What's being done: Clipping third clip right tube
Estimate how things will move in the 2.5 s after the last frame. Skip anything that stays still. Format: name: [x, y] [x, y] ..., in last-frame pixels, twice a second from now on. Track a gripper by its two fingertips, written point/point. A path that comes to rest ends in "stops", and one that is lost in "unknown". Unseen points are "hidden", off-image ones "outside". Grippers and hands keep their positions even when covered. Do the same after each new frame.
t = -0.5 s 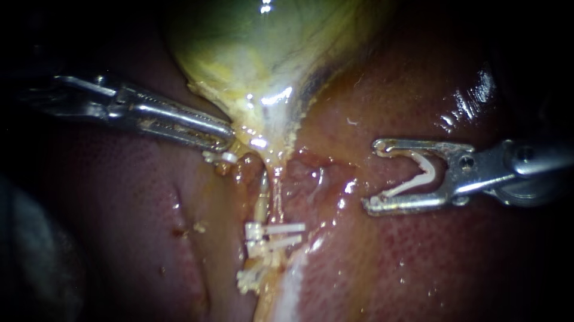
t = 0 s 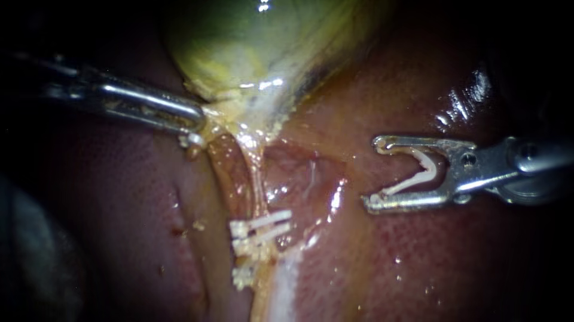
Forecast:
white surgical clip: [411, 170] [359, 171] [308, 173] [260, 162] [242, 143] [236, 131]
thin tissue tube with white clips: [261, 213] [259, 211] [257, 208] [255, 204] [254, 198] [255, 191]
left gripper: [206, 115]/[200, 131] [203, 110]/[196, 128] [200, 106]/[193, 124] stops
right gripper: [375, 142]/[363, 203] [326, 149]/[313, 202] [278, 156]/[263, 201] [236, 146]/[215, 183] [211, 131]/[196, 156] [203, 121]/[188, 140]

